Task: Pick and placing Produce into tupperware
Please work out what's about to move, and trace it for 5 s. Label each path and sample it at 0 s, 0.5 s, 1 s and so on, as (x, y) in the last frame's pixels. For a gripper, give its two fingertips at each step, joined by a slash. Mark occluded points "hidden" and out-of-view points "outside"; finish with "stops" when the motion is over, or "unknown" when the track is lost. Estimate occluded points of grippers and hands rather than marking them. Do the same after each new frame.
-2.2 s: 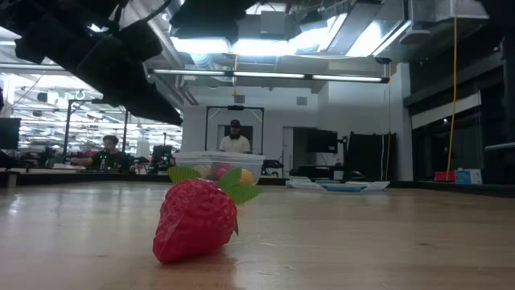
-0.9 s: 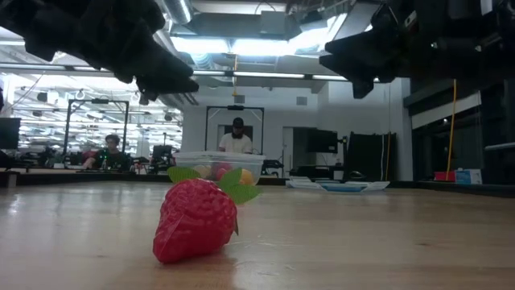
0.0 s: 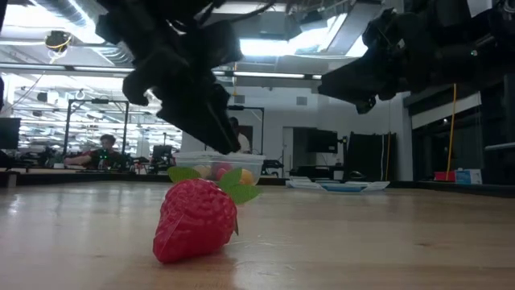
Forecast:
round pink toy fruit: hidden hidden hidden hidden (213, 140) (186, 111) (164, 67) (152, 44) (163, 44) (191, 82) (222, 127)
robot's left gripper: (238, 149)/(229, 151) (237, 189)/(228, 196) (240, 199)/(232, 205) (233, 199)/(230, 201) (220, 150)/(217, 150) (189, 120)/(187, 118) (175, 64)/(170, 59) (164, 50)/(157, 45) (175, 50)/(170, 46) (207, 72)/(205, 68) (226, 129)/(227, 129)

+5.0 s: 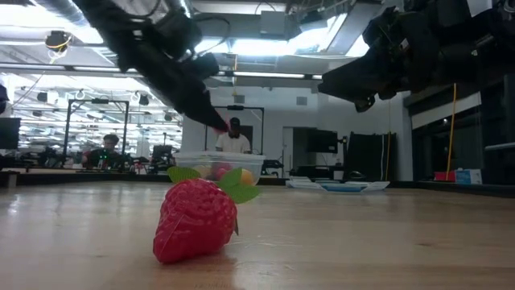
round pink toy fruit: (222, 127) (224, 141) (226, 155) (227, 167) stops
robot's left gripper: (226, 129)/(227, 129) (235, 141)/(236, 142) (242, 148)/(243, 148) (232, 159)/(234, 160) (231, 159)/(234, 160) (236, 122)/(240, 122) (240, 117)/(240, 111) (250, 97)/(243, 86) (217, 52)/(197, 33) (222, 65)/(211, 43) (215, 2)/outside
robot's right gripper: (322, 81)/(318, 89) (322, 81)/(318, 90) (322, 81)/(318, 89) (322, 81)/(318, 89) (322, 81)/(318, 89) (322, 81)/(318, 90) (322, 78)/(317, 87) (322, 77)/(317, 86) (321, 69)/(317, 79) (328, 55)/(321, 67) (345, 46)/(334, 62)

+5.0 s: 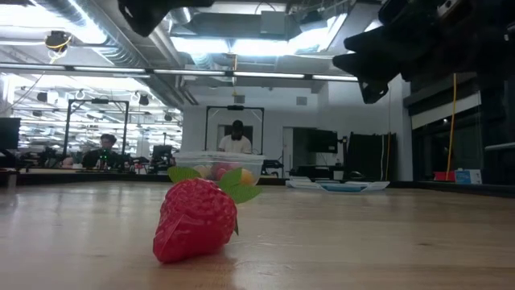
red toy strawberry: (201, 217) (201, 217) (201, 217) (201, 217) (201, 217) (233, 209) (232, 209) (231, 209) (230, 209) (217, 201) (213, 195)
robot's left gripper: (215, 2)/outside (258, 18)/outside (210, 27)/outside (219, 12)/outside (215, 60)/outside (156, 213)/(181, 188) (168, 211)/(191, 185) (238, 182)/(251, 160) (246, 205)/(248, 202) (237, 216)/(238, 216) (231, 215)/(231, 215)
robot's right gripper: (345, 46)/(334, 62) (373, 28)/(355, 49) (384, 33)/(364, 54) (386, 43)/(366, 63) (386, 45)/(366, 65) (386, 48)/(367, 68) stops

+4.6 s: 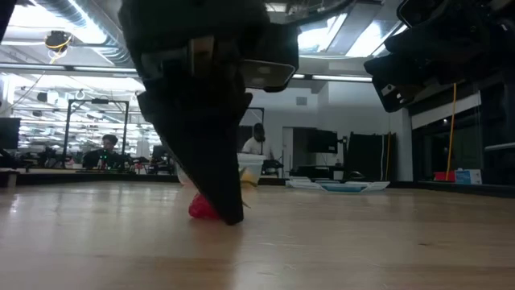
red toy strawberry: (214, 199) (213, 194) (213, 194) (213, 194) (213, 194) (213, 194) (213, 194) (213, 194) (213, 193) (215, 193) (223, 169)
robot's left gripper: (234, 218)/(235, 218) (230, 215)/(231, 215) (220, 197)/(220, 197) (199, 197)/(198, 198) (215, 192)/(223, 193) (154, 208)/(161, 214) (197, 196)/(214, 202) (205, 195)/(221, 201) (206, 204)/(221, 211) (210, 205)/(217, 211) (218, 199)/(221, 205)
robot's right gripper: (387, 49)/(367, 69) (387, 49)/(367, 69) (390, 62)/(370, 81) stops

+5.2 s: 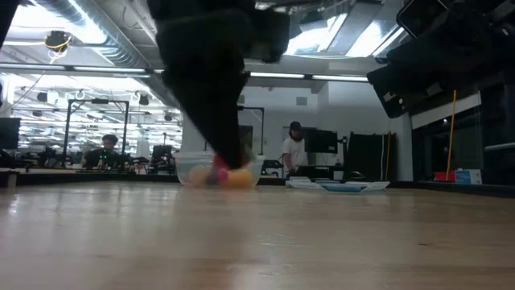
red toy strawberry: (229, 154) (220, 71) (195, 65) (179, 76) (167, 85) (185, 107) (196, 118) (201, 128) (209, 142) (221, 163) (220, 166)
robot's left gripper: (231, 166)/(233, 169) (225, 75)/(229, 71) (207, 69)/(207, 58) (186, 91)/(181, 80) (180, 92)/(171, 83) (196, 111)/(193, 104) (208, 129)/(211, 128) (203, 132)/(207, 132) (217, 143)/(220, 142) (230, 163)/(233, 163) (227, 166)/(230, 166)
robot's right gripper: (390, 61)/(370, 80) (390, 64)/(371, 82) (390, 63)/(371, 82) (390, 63)/(371, 82) (383, 65)/(365, 81) (350, 81)/(339, 94) (325, 81)/(320, 91) (321, 86)/(317, 95) stops

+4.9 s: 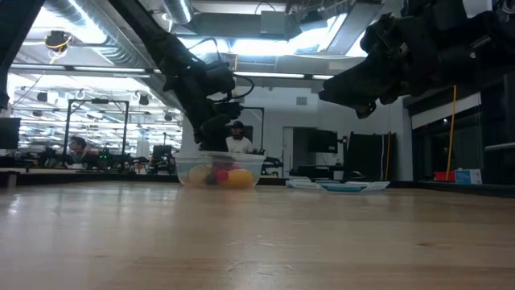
robot's left gripper: (228, 166)/(230, 165) (226, 165)/(231, 164) (240, 108)/(233, 95) (178, 37)/(160, 15) (121, 18)/outside (120, 35)/(87, 8) (122, 62)/(89, 38) (125, 62)/(93, 42) (131, 66)/(106, 49) stops
robot's right gripper: (323, 88)/(319, 97) (323, 87)/(318, 96) (323, 75)/(317, 84) (364, 11)/(354, 23) outside (429, 24)/(411, 37) (429, 27)/(411, 39) (408, 49)/(397, 57) (407, 43)/(395, 51) (407, 44)/(395, 52) (409, 54)/(398, 64)

